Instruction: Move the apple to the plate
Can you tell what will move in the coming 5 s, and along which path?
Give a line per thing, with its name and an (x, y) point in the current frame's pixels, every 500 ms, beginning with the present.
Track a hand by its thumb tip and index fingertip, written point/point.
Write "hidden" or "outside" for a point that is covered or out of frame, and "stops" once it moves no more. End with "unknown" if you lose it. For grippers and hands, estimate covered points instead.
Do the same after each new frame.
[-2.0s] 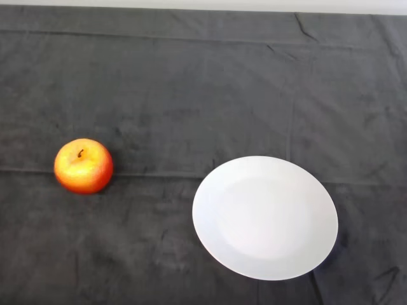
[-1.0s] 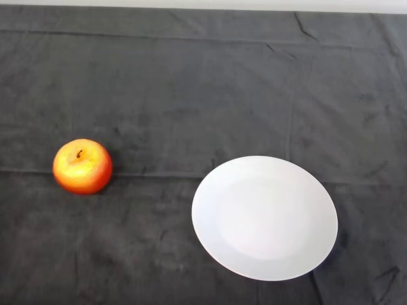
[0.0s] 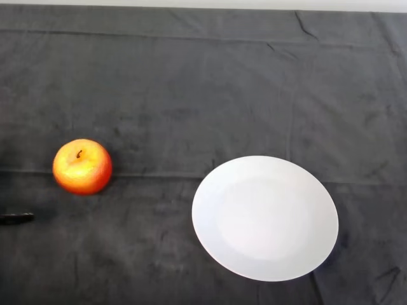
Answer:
red and yellow apple: (83, 166) (83, 166) (83, 166) (84, 168) (97, 173) (108, 154) (147, 141) (195, 140) (239, 158) (261, 186) (266, 195)
black robot hand: (33, 217)/(0, 114) (62, 227)/(18, 115) (83, 224)/(53, 108) (100, 229)/(78, 115) (111, 203)/(116, 141) (121, 185)/(127, 123) (161, 174)/(166, 109) (203, 179)/(219, 107) (241, 196)/(270, 128) (258, 225)/(294, 159) (265, 234)/(301, 170)

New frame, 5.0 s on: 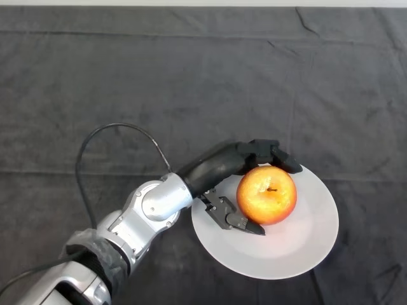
black robot hand: (265, 234)/(301, 170) (258, 250)/(298, 137) (243, 241)/(280, 126) (210, 219)/(241, 90) (166, 190)/(184, 46) (121, 173)/(113, 26) (80, 153)/(31, 6) (37, 139)/(0, 6) outside outside outside

